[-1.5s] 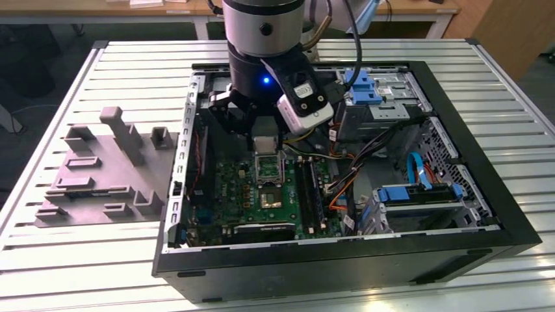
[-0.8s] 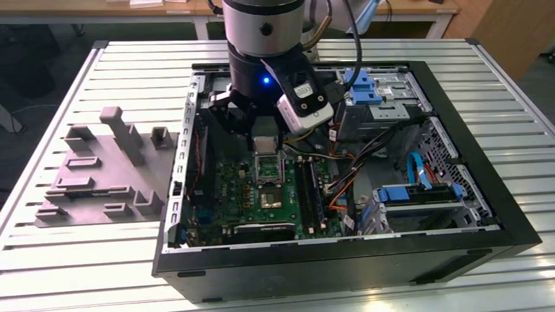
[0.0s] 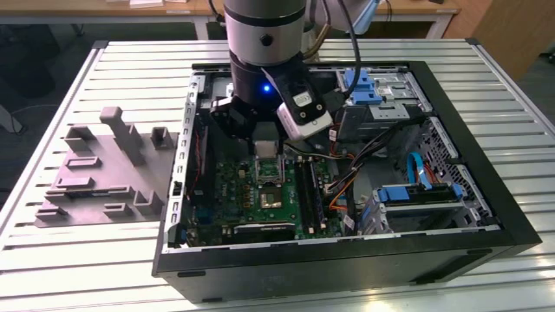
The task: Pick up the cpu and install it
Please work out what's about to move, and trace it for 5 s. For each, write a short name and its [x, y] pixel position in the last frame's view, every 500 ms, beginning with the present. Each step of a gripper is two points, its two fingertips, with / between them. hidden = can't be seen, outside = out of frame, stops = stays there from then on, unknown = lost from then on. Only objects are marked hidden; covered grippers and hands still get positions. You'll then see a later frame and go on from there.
square silver CPU chip: [266, 149] [267, 153] [268, 156] [269, 160] [269, 162] [269, 165] [269, 168] [269, 171] stops
gripper: [280, 152]/[256, 153] [282, 156]/[258, 157] [282, 159]/[259, 160] [282, 162]/[259, 164] [282, 165]/[259, 167] [282, 169]/[260, 170] [282, 172]/[260, 173] [282, 173]/[260, 175] stops

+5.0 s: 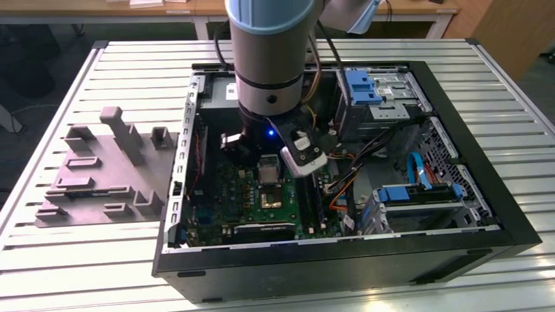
square silver CPU chip: [269, 175] [269, 176] [269, 178] [269, 179] [269, 180] [269, 182] [269, 183] [269, 186] [269, 189] [270, 191] [270, 193]
gripper: [282, 177]/[260, 178] [282, 179]/[260, 181] [282, 181]/[260, 182] [282, 181]/[260, 182] [282, 181]/[260, 183] [282, 183]/[261, 185] [282, 185]/[261, 187] [282, 188]/[261, 190] [282, 191]/[261, 192] [282, 193]/[261, 195] [282, 195]/[262, 197]

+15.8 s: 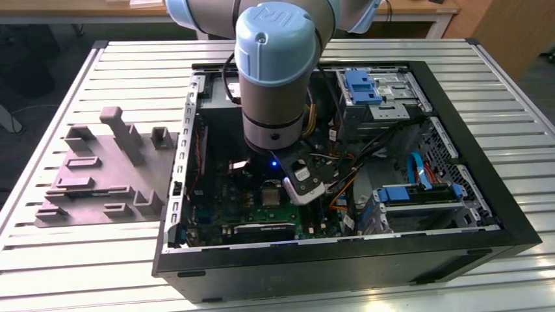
gripper: [286, 198]/[262, 200] [286, 197]/[262, 199] [281, 195]/[267, 196] [277, 195]/[272, 195] [274, 195]/[274, 195] [274, 195]/[274, 195] [274, 195]/[274, 195] [274, 194]/[274, 195] [274, 191]/[274, 191] [275, 186]/[274, 186] [275, 181]/[274, 181]

